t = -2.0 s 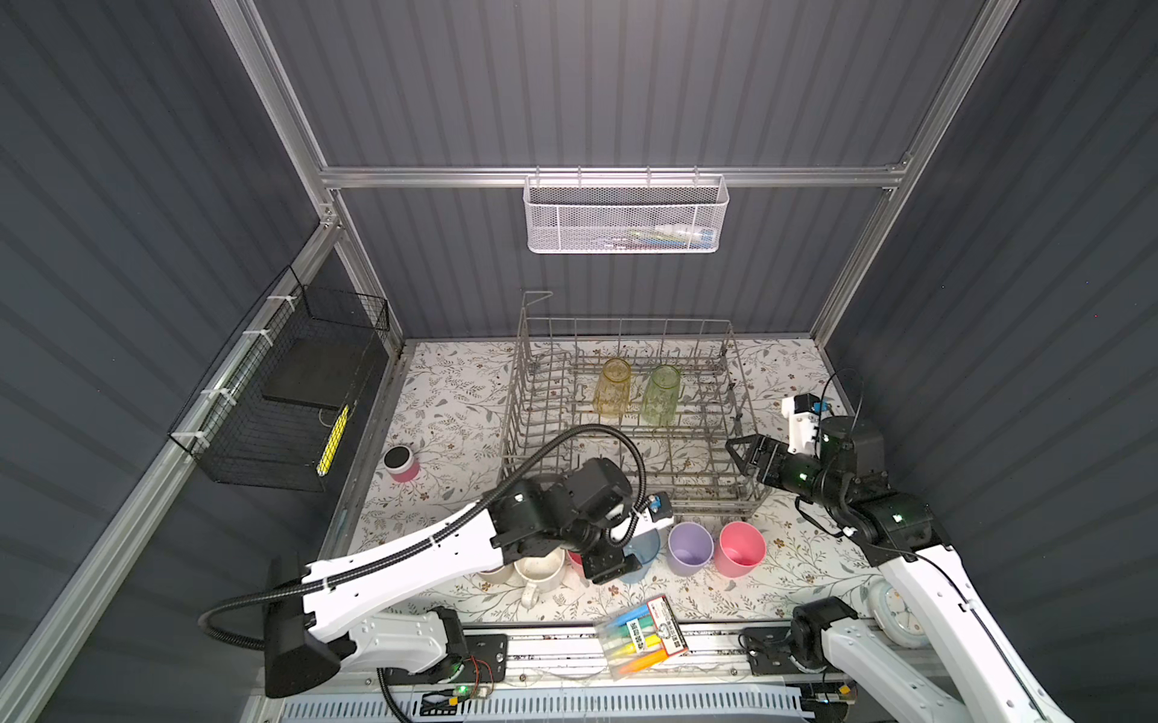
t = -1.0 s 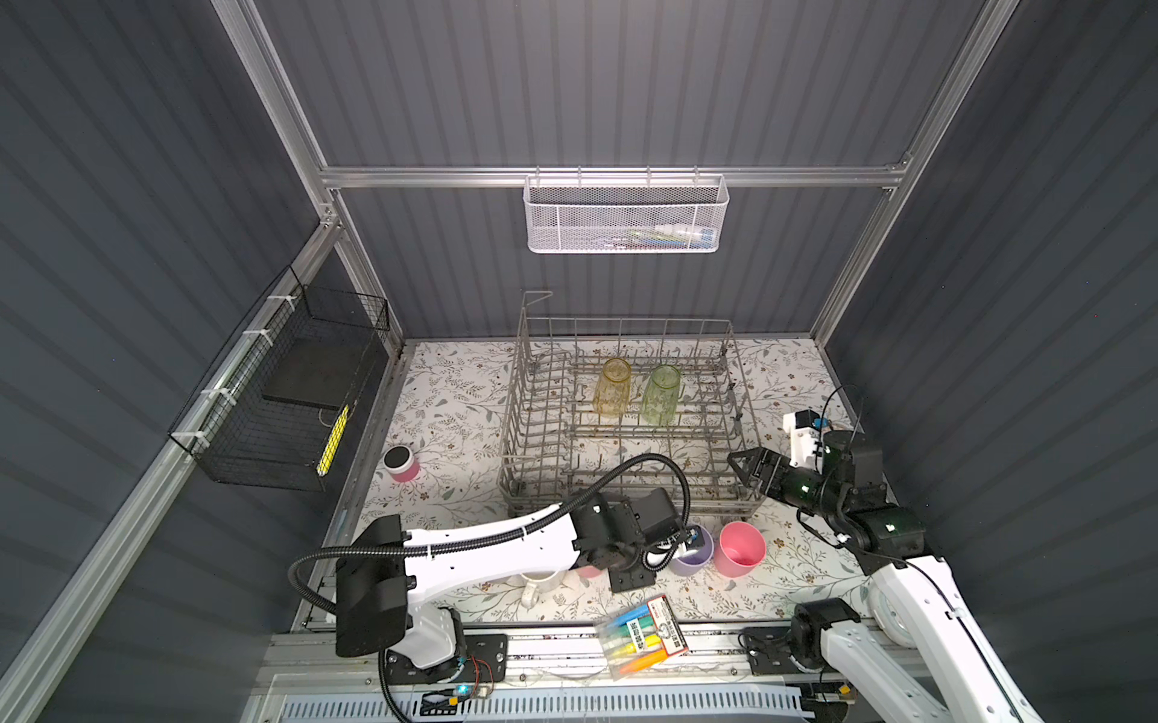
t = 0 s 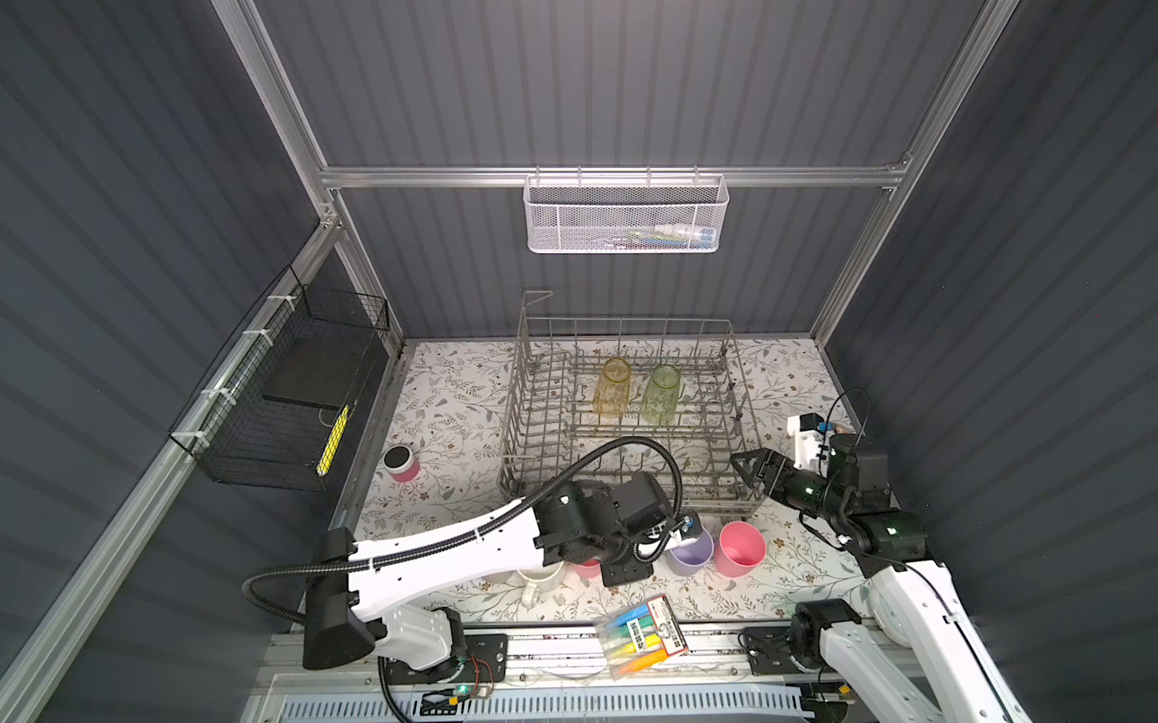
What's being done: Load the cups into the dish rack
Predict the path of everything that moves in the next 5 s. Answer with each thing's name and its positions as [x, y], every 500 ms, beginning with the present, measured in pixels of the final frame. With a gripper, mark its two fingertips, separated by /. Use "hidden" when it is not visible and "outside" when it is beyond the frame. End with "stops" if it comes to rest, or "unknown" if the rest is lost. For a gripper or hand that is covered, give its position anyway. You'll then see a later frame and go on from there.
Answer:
translucent blue tumbler: hidden [659, 530] [653, 472] [662, 427] [680, 414] [686, 414] [690, 414] [691, 414] stops
robot's left gripper: [645, 552]/[645, 555] [647, 546]/[648, 549] [633, 496]/[634, 498] [647, 443]/[648, 445] [658, 428]/[658, 429] [664, 426]/[664, 428] [668, 422]/[668, 424] [668, 424]/[668, 425] [668, 426]/[668, 428] [666, 422]/[665, 433] [655, 404]/[655, 432]
robot's right gripper: [733, 455]/[758, 466] [732, 447]/[759, 457] [733, 435]/[755, 441] [729, 431]/[741, 432] [721, 428]/[726, 430] [718, 419]/[716, 421] [710, 424]/[706, 426] [704, 420]/[701, 423] [699, 418]/[696, 421] [698, 416]/[695, 418] [709, 416]/[710, 419]

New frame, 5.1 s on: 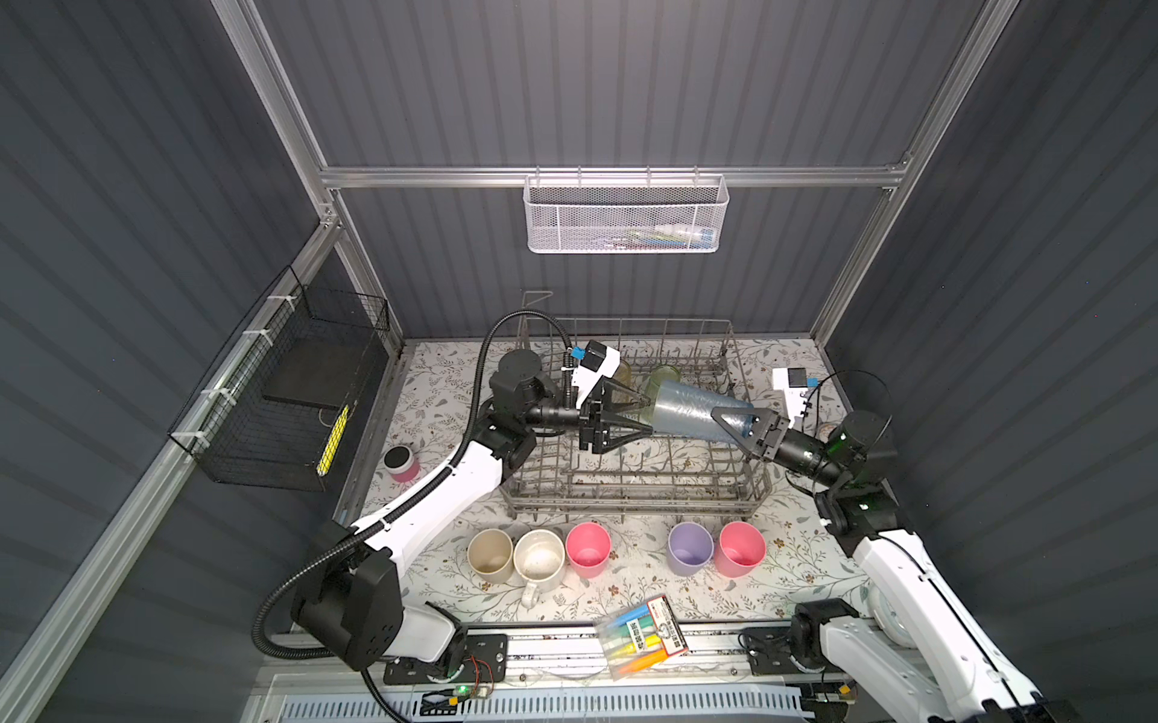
translucent blue tumbler: [702, 414] [729, 390] [729, 382] [722, 378] [718, 378] [716, 385] [710, 392] stops
robot's left gripper: [647, 401]/[650, 429] [631, 402]/[639, 427] [624, 412]/[633, 437] [623, 418]/[631, 442] stops
robot's right gripper: [712, 414]/[715, 416] [739, 382]/[762, 386] [738, 377]/[768, 385] [729, 364]/[759, 371] [718, 363]/[749, 368] [715, 370]/[745, 374] [708, 379]/[737, 381] [703, 381]/[732, 383] [699, 380]/[728, 382] [693, 380]/[732, 382] [703, 356]/[746, 359]

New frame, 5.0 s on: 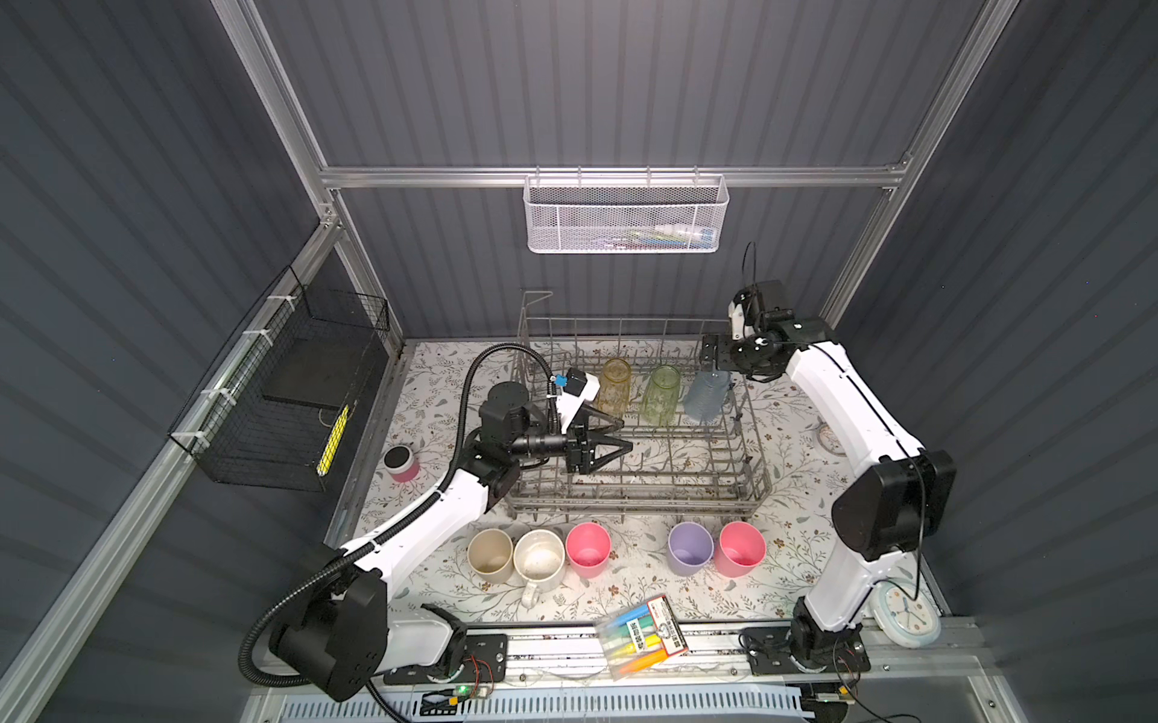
purple cup: [688, 548] [688, 548] [688, 548] [688, 548] hidden hidden hidden hidden [697, 523] [699, 476] [695, 444]
robot's left gripper: [624, 423]/[632, 445] [649, 434]/[661, 462] [689, 495]/[697, 530] [688, 540]/[692, 571] [691, 543]/[694, 571] [693, 555]/[694, 571] [698, 569]/[698, 571] [696, 561]/[696, 563] [690, 543]/[690, 545] [685, 491]/[686, 492] [672, 451]/[672, 453]
robot's right gripper: [703, 356]/[746, 359] [720, 374]/[767, 377] [740, 402]/[787, 408] [747, 412]/[794, 421] [749, 418]/[796, 428] [750, 422]/[795, 433] [750, 421]/[795, 431] [749, 419]/[793, 429] [744, 413]/[785, 423] [733, 410]/[764, 415] [719, 417]/[731, 413]

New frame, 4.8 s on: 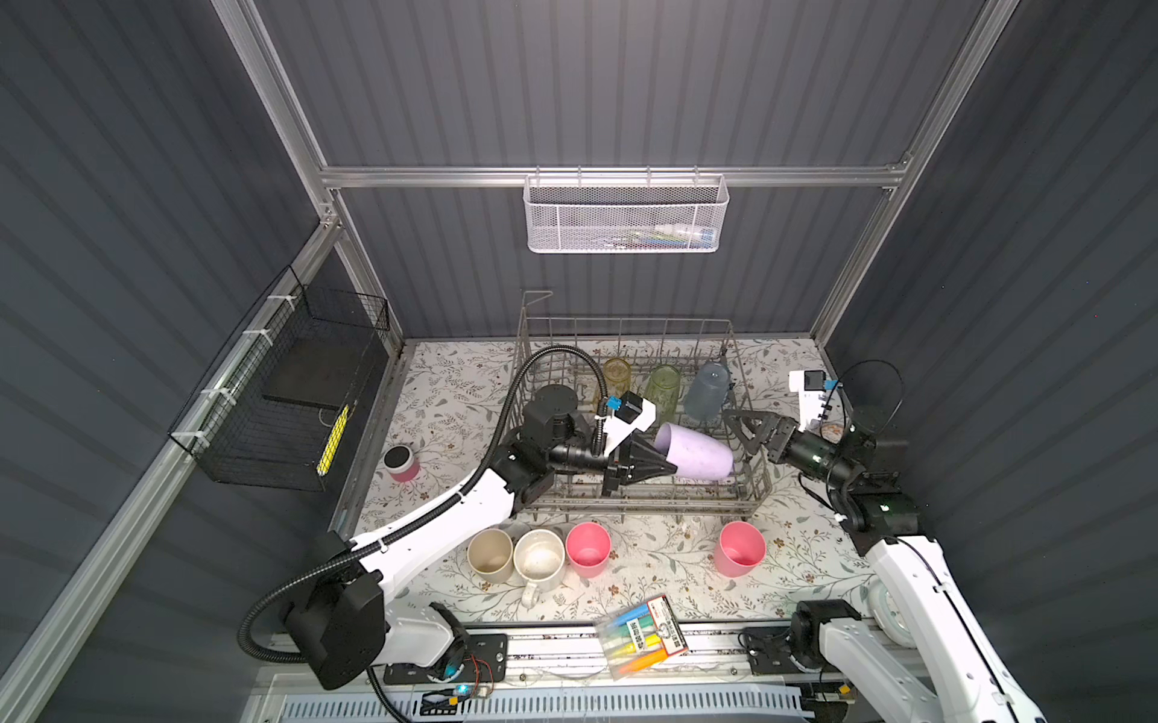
purple cup: [695, 452] [695, 432] [695, 433] [695, 434] [699, 430] [713, 416] [726, 414] [720, 408] [718, 412] stops
robot's left gripper: [675, 465]/[675, 466] [672, 440]/[672, 441] [673, 441]/[672, 443] [672, 444]/[672, 445] [670, 436]/[668, 447] [659, 435]/[658, 452] [645, 443]/[647, 462] [640, 454]/[642, 471] stops
robot's right gripper: [723, 414]/[742, 415] [717, 422]/[722, 415] [695, 437]/[697, 428] [687, 436]/[689, 429] [690, 432]/[693, 424] [709, 412]/[721, 409] [722, 406]/[750, 411] [711, 398]/[744, 399] [706, 404]/[739, 401] stops

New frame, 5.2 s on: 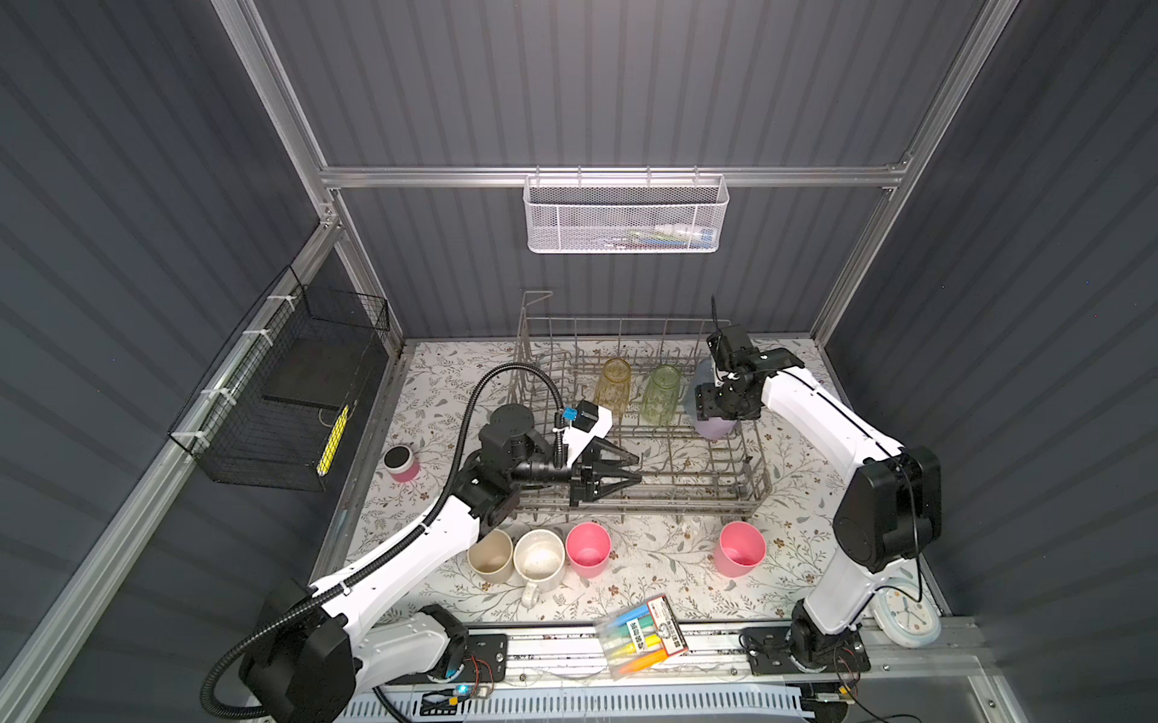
robot's left gripper: [638, 459]/[640, 477] [637, 461]/[640, 478] [637, 461]/[640, 478] [637, 461]/[640, 478] [637, 461]/[640, 478] [637, 460]/[640, 476] [678, 483]/[682, 503] [715, 526]/[717, 548] [740, 552]/[740, 574] [749, 561]/[748, 583] [748, 564]/[746, 581]
robot's right gripper: [702, 409]/[734, 408] [702, 409]/[733, 409] [700, 409]/[733, 409] [697, 410]/[733, 411] [700, 408]/[738, 409] [715, 397]/[756, 400] [756, 405]/[795, 418] [772, 408]/[807, 426] [773, 412]/[807, 431] [780, 415]/[812, 436] [780, 419]/[810, 440]

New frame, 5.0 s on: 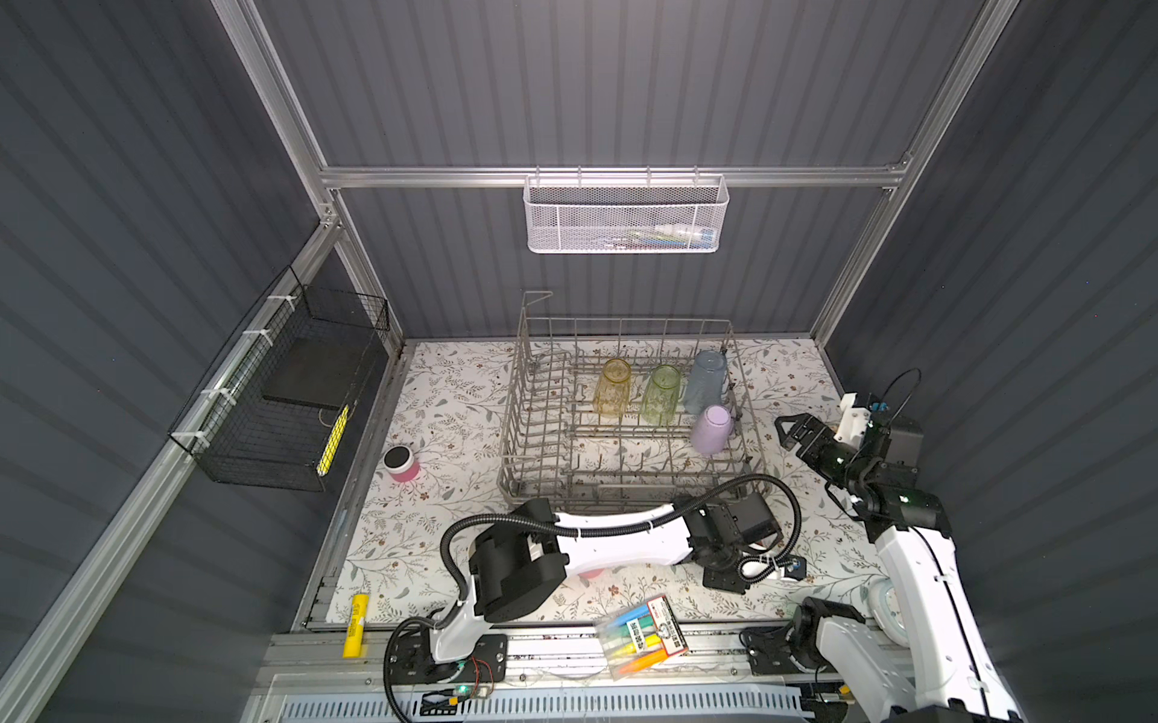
pink cup: hidden hidden hidden [715, 479] [693, 439] [693, 437] [692, 438] [691, 438] [691, 430] [696, 408] [682, 400]
robot's left gripper: [748, 564]/[746, 581] [745, 574]/[745, 575] [746, 555]/[746, 556] [706, 492]/[706, 493] [684, 453]/[684, 453] [683, 450]/[682, 451] [683, 452]/[682, 452] [681, 452]/[681, 453] [669, 445]/[667, 460] [643, 445]/[644, 463] [638, 457]/[641, 475]
robot's right gripper: [780, 419]/[810, 440] [778, 421]/[807, 442] [769, 415]/[795, 432] [752, 411]/[765, 419] [707, 431]/[715, 426] [694, 443]/[699, 432] [684, 447]/[687, 435] [682, 447]/[684, 436] [682, 438]/[687, 429] [691, 406]/[710, 401] [674, 401]/[701, 396]

